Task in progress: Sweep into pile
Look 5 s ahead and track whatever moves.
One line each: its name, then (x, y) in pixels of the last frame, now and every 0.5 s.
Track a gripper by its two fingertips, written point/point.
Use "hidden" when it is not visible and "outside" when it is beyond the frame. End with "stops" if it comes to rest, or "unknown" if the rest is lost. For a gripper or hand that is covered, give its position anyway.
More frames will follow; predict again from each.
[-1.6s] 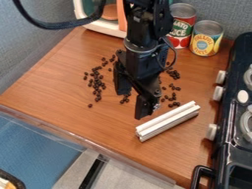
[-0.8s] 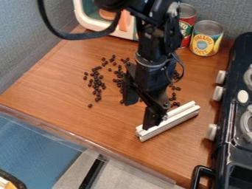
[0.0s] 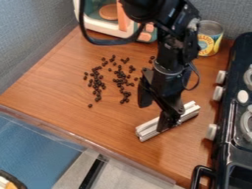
silver aluminum bar: (168, 122) (168, 122) (169, 122) (169, 122) (169, 122) (169, 122) (171, 119) (176, 114) (176, 110) (173, 102) (170, 94)
black robot gripper: (145, 106)/(163, 130) (150, 111)/(164, 129) (154, 116)/(165, 129) (156, 118)/(165, 130) (156, 119)/(165, 130) (156, 119)/(166, 131) (158, 118)/(169, 130) (164, 114)/(175, 125) (164, 110)/(177, 120) (163, 105)/(175, 112) (161, 99)/(173, 105)

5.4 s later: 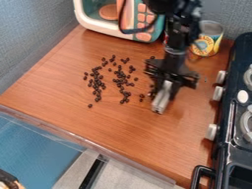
silver aluminum bar: (168, 88) (150, 84) (133, 82) (119, 81) (109, 81) (99, 80) (89, 79) (107, 75) (137, 73) (162, 90) (174, 87)
dark coffee beans: (128, 80) (121, 79) (115, 79) (109, 78) (103, 77) (97, 76) (91, 75) stops
black robot gripper: (159, 95)/(172, 98) (142, 90)/(154, 93) (126, 87)/(138, 90) (111, 85)/(124, 88) (101, 84)/(114, 88) (91, 84)/(104, 88) (81, 84)/(94, 87) (99, 79)/(112, 83) (130, 77)/(142, 82) (153, 91)/(166, 97) (165, 89)/(178, 95)

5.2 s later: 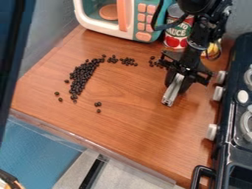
silver aluminum bar: (177, 84) (181, 80) (180, 79) (176, 76) (165, 70) (146, 70) (127, 70) (117, 70) (106, 69) (94, 70) (88, 71)
dark coffee beans: (91, 75) (91, 75) (91, 75) (91, 75) (91, 75) (89, 75) (87, 75) (85, 75) (82, 75) (79, 75) (76, 75)
black robot gripper: (169, 86)/(182, 92) (172, 83)/(185, 88) (172, 83)/(185, 87) (169, 81)/(183, 84) (158, 75)/(171, 77) (140, 76)/(153, 76) (121, 76)/(134, 77) (110, 76)/(124, 76) (100, 76)/(114, 75) (88, 77)/(102, 76) (81, 78)/(96, 77)

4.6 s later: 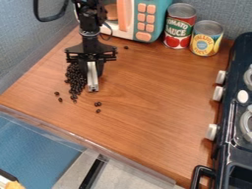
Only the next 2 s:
silver aluminum bar: (91, 70) (92, 70) (111, 68) (131, 66) (142, 65)
black robot gripper: (85, 77)/(99, 76) (85, 77)/(100, 77) (105, 75)/(119, 74) (124, 73)/(138, 72) (136, 71)/(149, 71)

